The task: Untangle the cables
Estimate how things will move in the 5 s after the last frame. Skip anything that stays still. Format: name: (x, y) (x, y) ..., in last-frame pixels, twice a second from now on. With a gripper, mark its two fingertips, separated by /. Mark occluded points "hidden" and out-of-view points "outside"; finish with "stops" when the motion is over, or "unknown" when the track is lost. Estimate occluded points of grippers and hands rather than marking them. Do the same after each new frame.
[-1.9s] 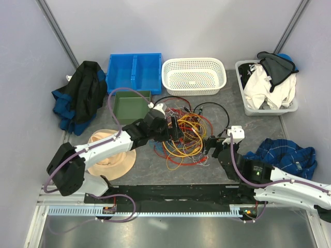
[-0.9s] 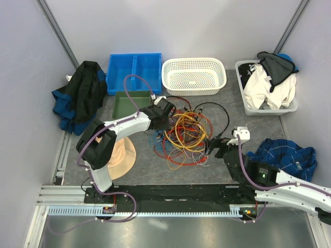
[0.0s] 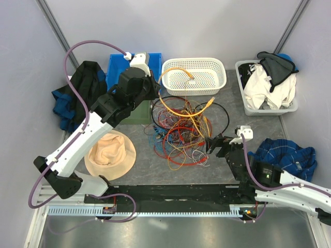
thick yellow ethernet cable: (179, 95) (182, 96) (179, 109) (176, 111) (176, 110) (167, 88) (149, 70) (170, 58) (186, 57) (191, 78) (190, 78)
thick yellow ethernet cable: (198, 123) (192, 130) stops
short thin yellow wire: (190, 111) (188, 110) (192, 113) (194, 114) (197, 106) (204, 101) (233, 107) (228, 122) (226, 130) (227, 124) (225, 111)
robot's left gripper: (159, 86)/(159, 86) (165, 83)/(165, 83) (168, 94)/(168, 94) (160, 96)/(160, 96) (160, 96)/(160, 96) (147, 78)/(147, 78) (132, 61)/(132, 61) (155, 51)/(155, 51) (172, 58)/(172, 58) (164, 60)/(181, 60) (167, 92)/(180, 96)
robot's right gripper: (206, 137)/(224, 137) (215, 135)/(231, 135) (215, 122)/(233, 123) (194, 121)/(213, 120) (185, 104)/(200, 104) (207, 115)/(207, 115) (230, 124)/(230, 124) (224, 127)/(224, 127) (218, 130)/(218, 130) (216, 128)/(216, 128) (212, 114)/(212, 114)

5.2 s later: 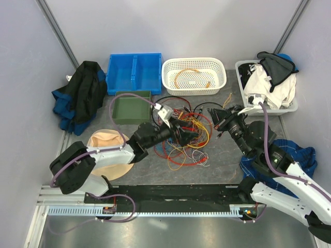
short thin yellow wire: (224, 105) (217, 94) (208, 82) (198, 68) (180, 48) (190, 51) (194, 59) (195, 75) (197, 79) stops
robot's left gripper: (188, 122)/(197, 132) (194, 121)/(202, 133) (205, 116)/(205, 116) (190, 66)/(190, 66) (180, 41)/(180, 41) (185, 56)/(185, 56) (191, 41)/(191, 41) (179, 43)/(194, 46) (170, 85)/(185, 83) (181, 130)/(197, 131) (177, 138)/(188, 137)
robot's right gripper: (210, 108)/(210, 108) (205, 108)/(205, 108) (204, 108)/(205, 108) (224, 114)/(238, 116) (217, 123)/(231, 124) (217, 124)/(232, 125) (214, 125)/(229, 127) (216, 126)/(231, 128) (210, 131)/(225, 133) (210, 135)/(223, 136) (212, 138)/(225, 140)

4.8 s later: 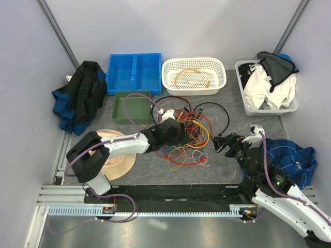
thick yellow ethernet cable: (192, 130) (193, 130) (192, 112) (191, 120) (190, 121) (189, 116) (182, 117) (179, 120) (181, 121) (181, 122) (180, 119)
long thin yellow wire: (182, 147) (183, 145) (186, 127) (185, 131) (186, 132) (186, 135) (188, 135) (190, 133) (191, 133) (191, 133) (188, 132)
thick red ethernet cable: (195, 129) (198, 127) (198, 106) (199, 112) (201, 116) (191, 114) (192, 114) (198, 115) (199, 117) (198, 117) (182, 94)
thick red ethernet cable: (182, 147) (182, 145) (181, 130) (181, 128) (183, 130) (192, 132) (197, 132) stops
robot's left gripper: (174, 139)/(189, 138) (181, 135)/(181, 135) (178, 112)/(178, 112) (181, 116)/(181, 116) (183, 119)/(183, 119) (176, 118)/(187, 122) (153, 114)/(171, 117) (154, 108)/(171, 111) (173, 105)/(189, 112) (188, 103)/(189, 104) (165, 83)/(165, 83)
robot's right gripper: (212, 136)/(225, 138) (214, 138)/(227, 140) (212, 136)/(225, 138) (195, 133)/(207, 130) (191, 129)/(204, 125) (195, 125)/(195, 125) (204, 118)/(204, 118) (212, 125)/(212, 125) (212, 128)/(212, 128) (212, 129)/(212, 129) (208, 131)/(221, 127)

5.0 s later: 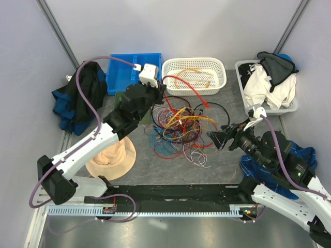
thick yellow ethernet cable: (181, 119) (170, 127) (170, 123) (172, 122) (182, 120) (207, 120) (222, 124) (221, 127) (221, 127) (221, 127) (216, 122)
long thin yellow wire: (189, 131) (175, 138) (174, 139) (173, 140) (173, 141) (190, 147) (198, 151) stops
thick red ethernet cable: (182, 94) (178, 89) (182, 87) (183, 87) (178, 87) (156, 79) (131, 78) (130, 91) (133, 97) (133, 101) (123, 104)
green tray: (132, 107) (132, 107) (132, 107) (132, 107) (132, 107) (132, 107) (132, 107) (132, 107) (132, 107) (133, 110) (122, 111)
robot's left gripper: (165, 85)/(165, 85) (160, 81)/(160, 81) (164, 79)/(164, 79) (164, 80)/(164, 80) (159, 80)/(159, 80) (138, 78)/(138, 78) (106, 80)/(106, 80) (111, 98)/(111, 98) (115, 104)/(115, 104) (118, 115)/(124, 114) (106, 103)/(123, 97)
robot's right gripper: (208, 131)/(221, 126) (200, 134)/(214, 130) (176, 136)/(186, 131) (160, 141)/(169, 134) (172, 131)/(172, 131) (207, 124)/(207, 124) (214, 132)/(214, 132) (215, 133)/(215, 133) (215, 133)/(215, 133) (214, 133)/(214, 133) (207, 132)/(207, 132)

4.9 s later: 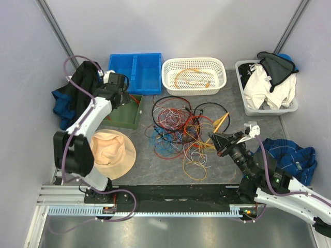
thick yellow ethernet cable: (218, 127) (205, 105) (198, 86) (189, 87) (187, 88) (191, 89) (191, 91) (195, 91) (203, 93) (226, 93) (223, 85)
long thin yellow wire: (198, 151) (198, 147) (194, 127) (190, 126) (188, 129) (189, 130) (189, 136) (182, 130) (170, 118) (163, 115) (166, 116)
thick red ethernet cable: (199, 131) (199, 131) (199, 131) (199, 132) (199, 134) (199, 135) (199, 135) (199, 133) (198, 131) (194, 131) (190, 134)
robot's left gripper: (107, 106)/(123, 101) (133, 116)/(150, 113) (140, 131)/(154, 129) (150, 127)/(161, 128) (155, 114)/(165, 120) (158, 119)/(170, 126) (172, 121)/(185, 130) (171, 106)/(171, 106) (153, 111)/(153, 111) (134, 102)/(134, 102) (136, 98)/(136, 98)
robot's right gripper: (210, 133)/(210, 133) (196, 114)/(196, 114) (193, 69)/(193, 69) (184, 82)/(184, 82) (187, 87)/(187, 87) (194, 86)/(194, 86) (199, 85)/(199, 85) (205, 88)/(205, 88) (209, 96)/(209, 96) (253, 97)/(253, 97) (261, 93)/(261, 93)

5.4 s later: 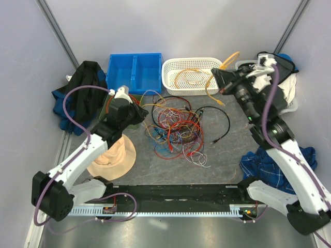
thick yellow ethernet cable: (221, 79) (208, 75) (195, 74) (190, 72) stops
long thin yellow wire: (168, 117) (168, 119) (168, 121) (169, 121) (169, 119) (168, 119) (171, 114) (175, 107) (175, 106) (176, 108) (177, 110)
robot's left gripper: (147, 112)/(147, 112) (148, 120)/(148, 120) (146, 119)/(146, 119) (147, 114)/(147, 114) (153, 116)/(153, 116) (155, 117)/(155, 117) (144, 117)/(155, 116) (144, 114)/(158, 114) (162, 107)/(174, 113) (179, 105)/(187, 111) (169, 76)/(169, 76)
robot's right gripper: (216, 69)/(216, 69) (202, 63)/(202, 63) (188, 48)/(202, 52) (186, 64)/(201, 66) (165, 110)/(177, 103) (170, 107)/(170, 107) (202, 62)/(202, 62) (205, 52)/(205, 52) (203, 47)/(203, 47) (208, 50)/(208, 50) (226, 76)/(226, 76)

